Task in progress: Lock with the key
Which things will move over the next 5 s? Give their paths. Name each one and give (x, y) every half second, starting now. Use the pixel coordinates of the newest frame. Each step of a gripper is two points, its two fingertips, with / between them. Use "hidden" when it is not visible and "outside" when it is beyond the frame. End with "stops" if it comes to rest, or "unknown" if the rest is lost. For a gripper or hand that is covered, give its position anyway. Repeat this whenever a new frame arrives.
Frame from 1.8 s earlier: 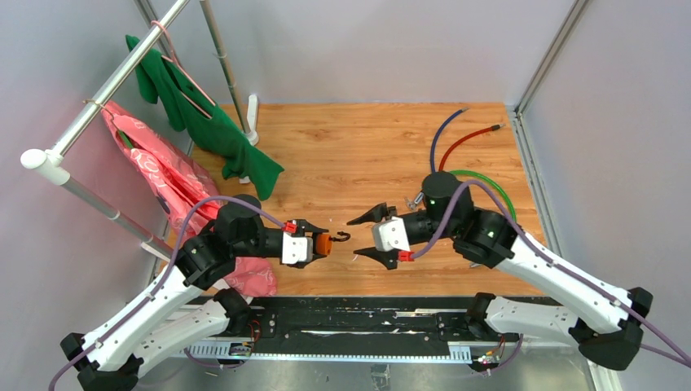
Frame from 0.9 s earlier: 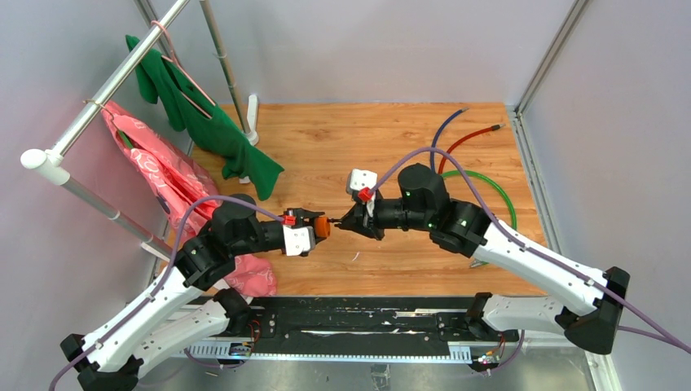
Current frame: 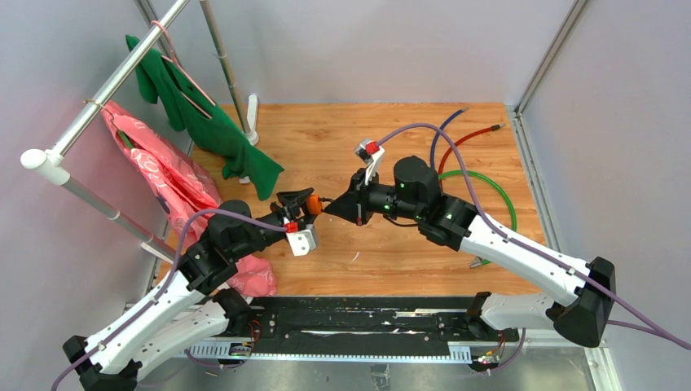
orange padlock: (315, 204) (313, 202) (313, 199) hidden hidden hidden hidden (306, 210) (309, 224) stops
robot's left gripper: (316, 193)/(321, 210) (314, 193)/(320, 209) (313, 191)/(321, 207) (311, 189)/(320, 204) (310, 190)/(320, 204) (306, 188)/(317, 201) (305, 191)/(315, 204) (308, 205)/(315, 220) (309, 218)/(315, 234) stops
robot's right gripper: (325, 208)/(326, 208) (322, 204)/(322, 204) (321, 196)/(321, 196) (316, 193)/(316, 193) (311, 193)/(312, 193) (307, 191)/(307, 191) (305, 194)/(305, 194) (311, 213)/(312, 212) (315, 231)/(327, 211) (323, 224)/(333, 213) (323, 232)/(329, 226)

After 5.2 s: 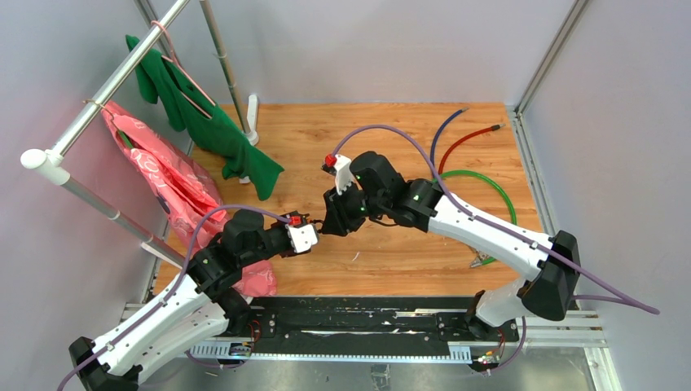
orange padlock: (309, 225) (309, 225) (309, 224) hidden hidden hidden (318, 230) (345, 222) (345, 228) (340, 237) (337, 242)
small bunch of keys: hidden hidden hidden hidden hidden hidden (308, 235) (335, 221) (333, 233) (324, 252) (318, 262)
robot's left gripper: (310, 219)/(316, 234) (311, 219)/(316, 234) (309, 218)/(315, 233) (306, 219)/(313, 234) (301, 214)/(309, 228) (303, 211)/(311, 224) (320, 203)/(320, 203) (311, 212)/(317, 227) (328, 228)/(333, 252) (337, 231)/(340, 254) (341, 243)/(342, 252)
robot's right gripper: (322, 230)/(328, 225) (322, 226)/(324, 224) (319, 225)/(319, 225) (315, 225)/(315, 225) (309, 220)/(309, 220) (300, 227)/(300, 227) (318, 225)/(318, 225) (358, 214)/(358, 214) (354, 231)/(354, 231) (348, 238)/(348, 238) (346, 237)/(346, 237)

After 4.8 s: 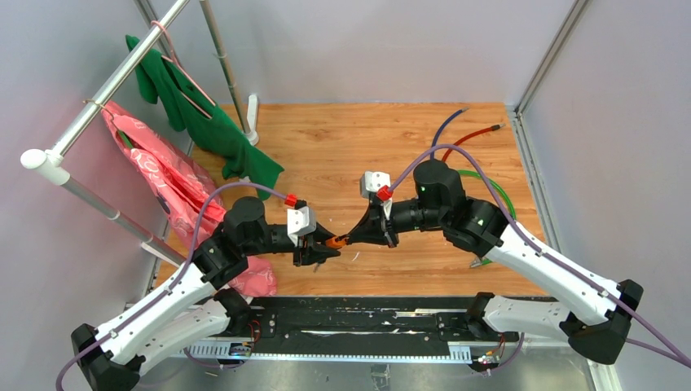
orange padlock: (337, 242) (337, 241) (336, 241) (333, 243) (329, 245) (326, 248) (322, 251) (318, 255) (312, 258) (314, 249) (316, 246)
small bunch of keys: (318, 262) hidden hidden (318, 262) (315, 264) (313, 267) (309, 269) (303, 273) (298, 277) hidden hidden
robot's left gripper: (340, 241)/(341, 252) (342, 244)/(342, 251) (341, 244)/(342, 252) (339, 243)/(340, 250) (332, 247)/(334, 253) (328, 249)/(329, 255) (325, 252)/(326, 258) (320, 256)/(321, 262) (313, 261)/(315, 266) (318, 248)/(319, 254) (320, 243)/(321, 251)
robot's right gripper: (347, 237)/(347, 237) (346, 235)/(346, 235) (343, 234)/(343, 234) (337, 237)/(337, 237) (329, 241)/(329, 241) (326, 244)/(326, 244) (322, 246)/(322, 246) (320, 252)/(320, 252) (316, 255)/(316, 255) (318, 247)/(318, 247) (326, 251)/(326, 247)

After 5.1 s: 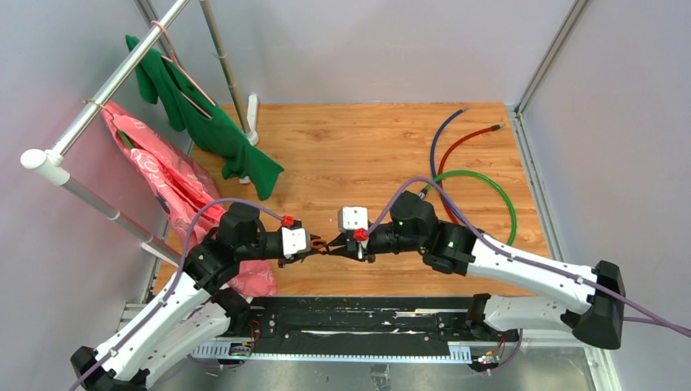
orange padlock: (316, 245) (316, 244) (315, 242) (315, 242) (317, 239) (319, 235) (319, 229) (320, 227) (324, 228) (326, 231) (325, 233)
robot's left gripper: (320, 242)/(321, 249) (319, 239)/(319, 246) (319, 238)/(319, 245) (319, 239)/(319, 246) (316, 219)/(322, 245) (317, 221)/(321, 250) (324, 224)/(328, 245) (320, 223)/(323, 236) (320, 226)/(322, 234) (320, 231)/(322, 240) (321, 233)/(323, 242)
robot's right gripper: (327, 253)/(327, 247) (322, 259)/(324, 227) (320, 251)/(325, 236) (321, 243)/(321, 242) (324, 233)/(325, 232) (332, 235)/(332, 234) (330, 226)/(330, 226) (332, 225)/(332, 224) (332, 233)/(332, 219) (342, 231)/(342, 221) (343, 230)/(343, 228)

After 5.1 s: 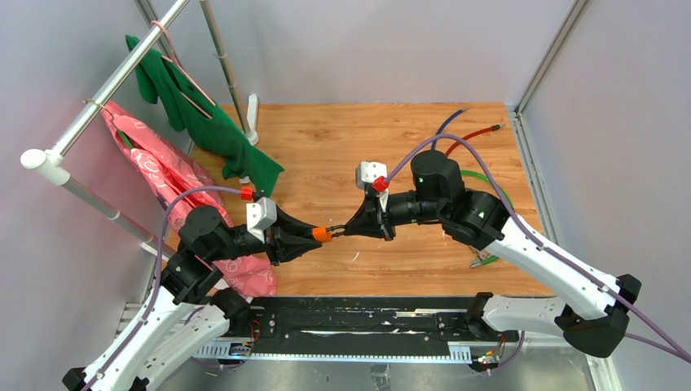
orange padlock: (325, 233) (326, 233) (320, 232) (321, 234) (322, 238) (322, 240) (324, 240) (330, 242) (336, 243) stops
robot's left gripper: (321, 233)/(323, 242) (324, 233)/(325, 242) (331, 230)/(331, 239) (331, 229)/(332, 237) (332, 236)/(333, 244) (331, 239)/(332, 247) (331, 240)/(332, 247) (322, 226)/(329, 255) (310, 229)/(314, 249) (322, 237)/(324, 247) (324, 246)/(324, 247)
robot's right gripper: (343, 230)/(343, 229) (343, 235)/(343, 235) (333, 231)/(333, 231) (334, 229)/(334, 229) (340, 240)/(340, 233) (337, 242)/(337, 231) (332, 240)/(332, 239) (340, 236)/(340, 236) (347, 239)/(347, 239) stops

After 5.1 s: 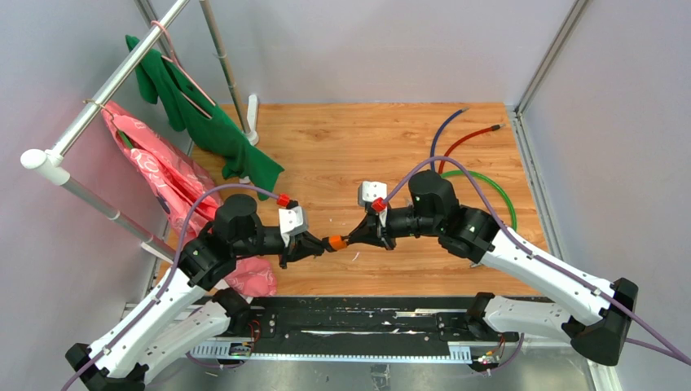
orange padlock: (338, 242) (347, 233) (363, 210) (363, 165) (359, 154) (355, 152) stops
small bunch of keys: (320, 249) (310, 247) (302, 241) (294, 231) (291, 226) (290, 222) (291, 220) (292, 219) (292, 220) (292, 222) (300, 219)
robot's left gripper: (324, 247)/(324, 247) (319, 242)/(319, 242) (307, 239)/(307, 239) (293, 214)/(293, 214) (290, 214)/(290, 214) (288, 212)/(288, 212) (292, 214)/(292, 214) (293, 214)/(293, 214) (292, 213)/(292, 213) (292, 213)/(292, 213) (279, 207)/(294, 214)
robot's right gripper: (348, 238)/(348, 238) (354, 231)/(354, 231) (373, 215)/(373, 215) (373, 159)/(373, 159) (358, 150)/(362, 151) (348, 153)/(365, 150) (296, 231)/(293, 207) (287, 231)/(284, 213) (286, 232)/(283, 214) (285, 225)/(285, 225) (291, 222)/(291, 221)

